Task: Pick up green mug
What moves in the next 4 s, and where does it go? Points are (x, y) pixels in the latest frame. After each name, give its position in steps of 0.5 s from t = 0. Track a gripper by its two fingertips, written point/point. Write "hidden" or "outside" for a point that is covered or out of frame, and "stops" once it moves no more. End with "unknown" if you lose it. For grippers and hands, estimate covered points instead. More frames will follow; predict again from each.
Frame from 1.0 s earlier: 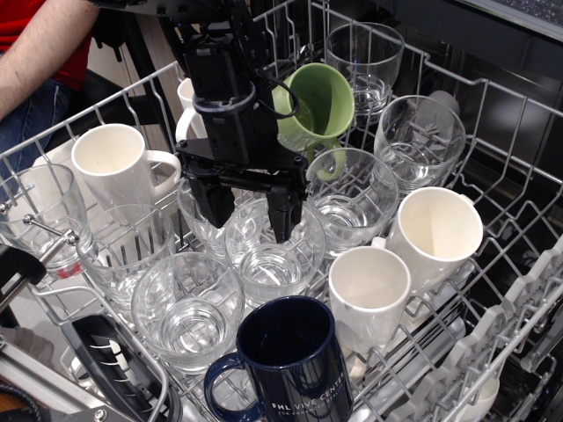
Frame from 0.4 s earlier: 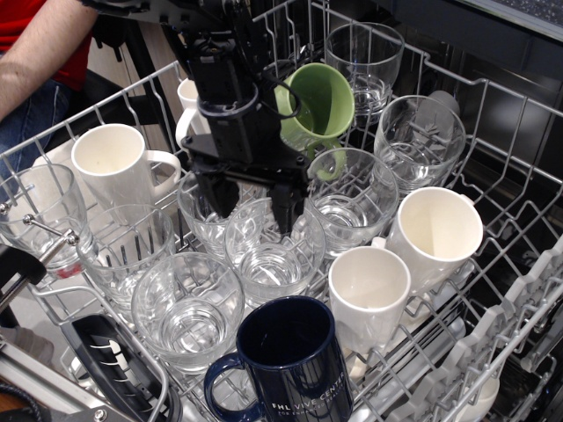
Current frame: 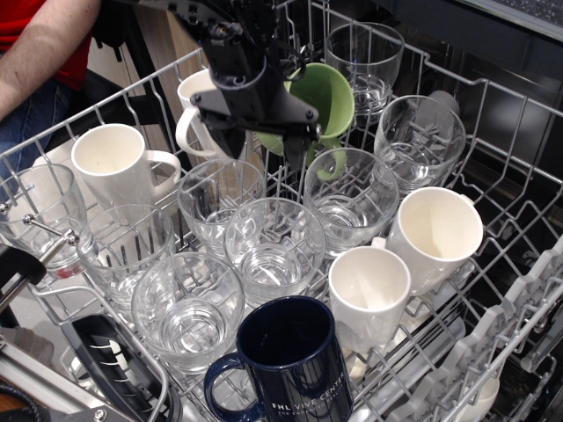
green mug: (305, 113) (305, 113) (305, 113) (305, 113) (305, 113) (305, 110) (304, 105) (297, 90) (307, 49)
black robot gripper: (235, 159)/(296, 171) (272, 110)/(332, 120) (279, 85)/(336, 91) (262, 88)/(318, 95) (245, 91)/(299, 99) (250, 99)/(290, 104) (262, 97)/(283, 98) (251, 78)/(269, 79) (250, 33)/(270, 33)

